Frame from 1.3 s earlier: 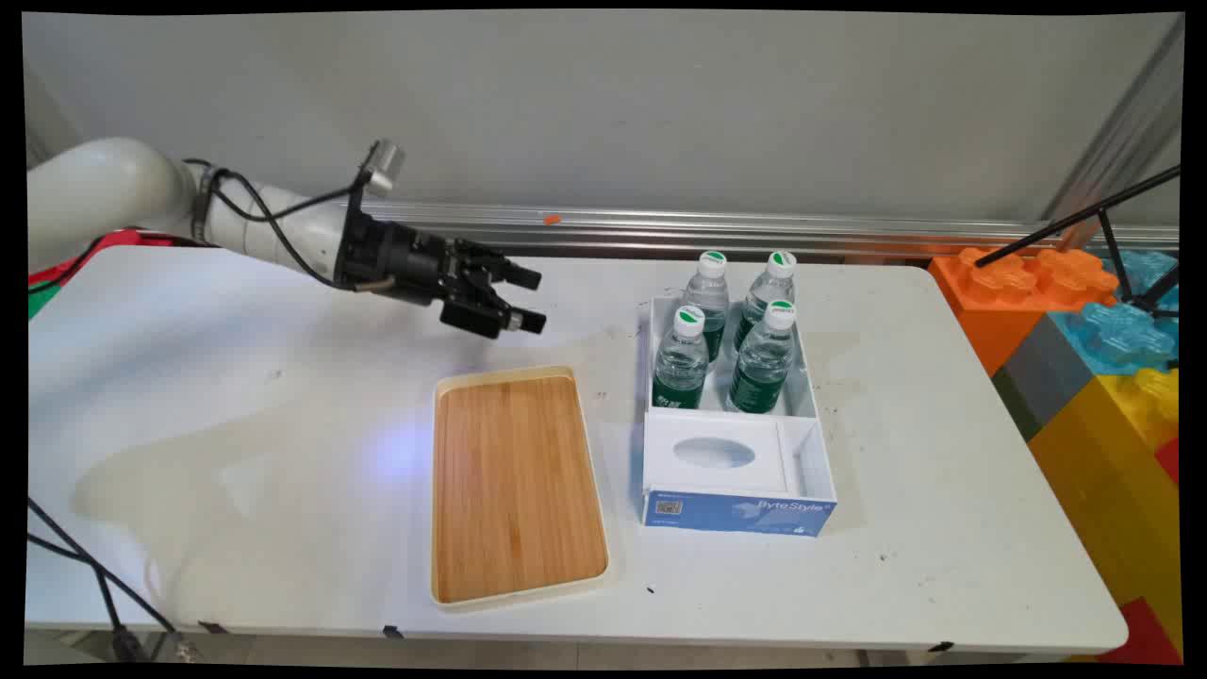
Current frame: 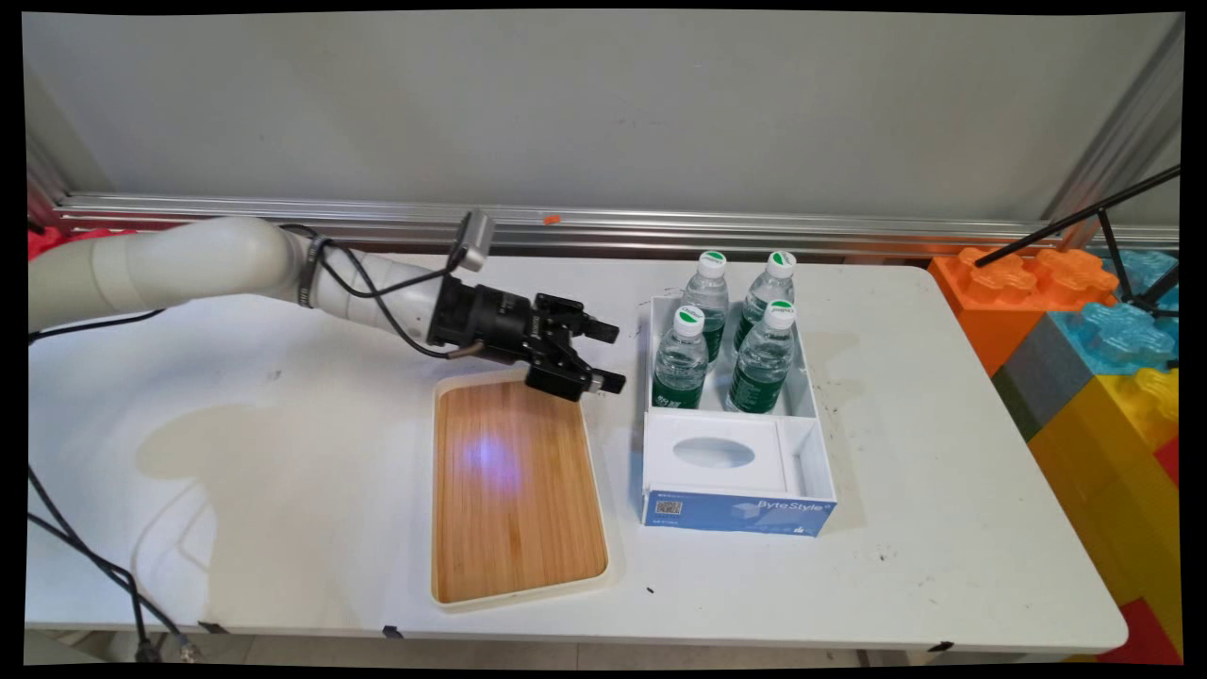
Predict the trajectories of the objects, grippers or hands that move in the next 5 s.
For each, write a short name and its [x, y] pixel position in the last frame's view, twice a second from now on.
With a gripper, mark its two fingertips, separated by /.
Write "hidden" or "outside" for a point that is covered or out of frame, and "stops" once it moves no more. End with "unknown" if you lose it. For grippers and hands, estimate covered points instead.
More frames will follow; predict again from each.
water bottle with green label: [681, 368] [681, 368] [681, 368] [684, 365] [687, 357] [687, 340] [688, 322] [669, 323] [630, 347] [593, 385] [578, 418]
black robot gripper: [622, 385]/[617, 334] [656, 387]/[647, 336] [678, 390]/[669, 339] [693, 385]/[684, 343] [704, 375]/[695, 340] [707, 354]/[698, 320] [710, 333]/[700, 300] [689, 336]/[682, 300] [648, 363]/[644, 322] [609, 402]/[608, 356] [593, 438]/[593, 388]

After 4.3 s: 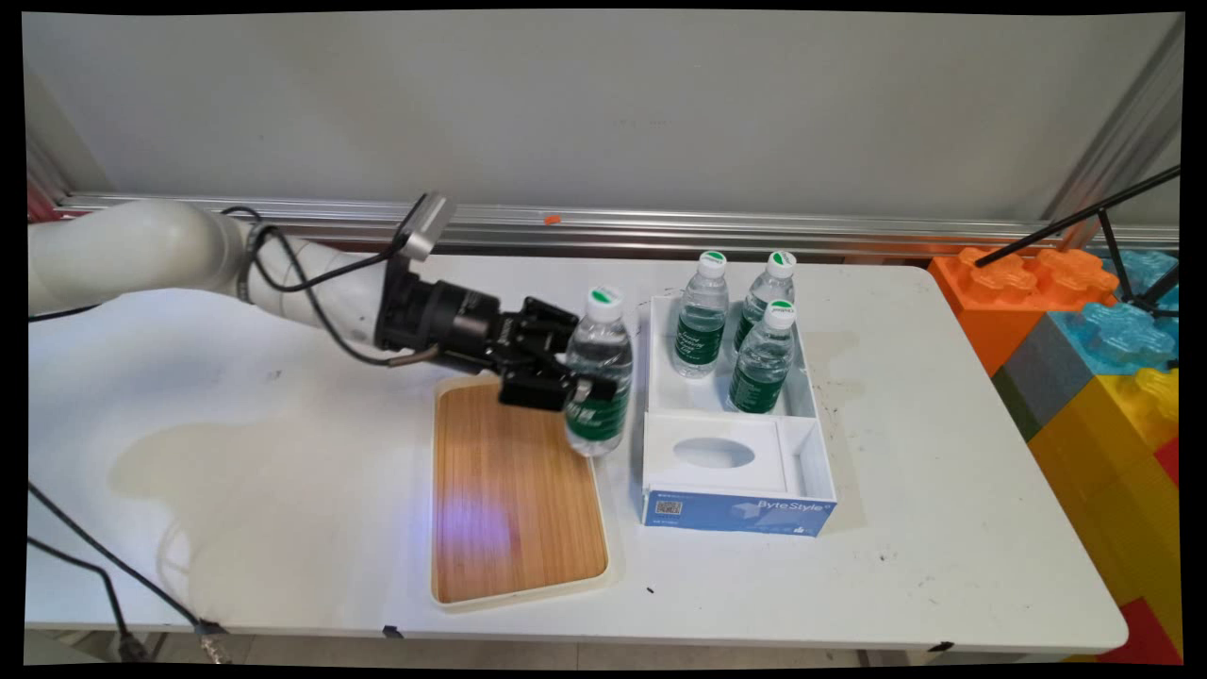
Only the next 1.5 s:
water bottle with green label: [598, 373] [583, 407] [568, 440] [554, 471]
black robot gripper: [615, 390]/[613, 345] [599, 426]/[598, 377] [583, 461]/[583, 409] [568, 494]/[570, 439]

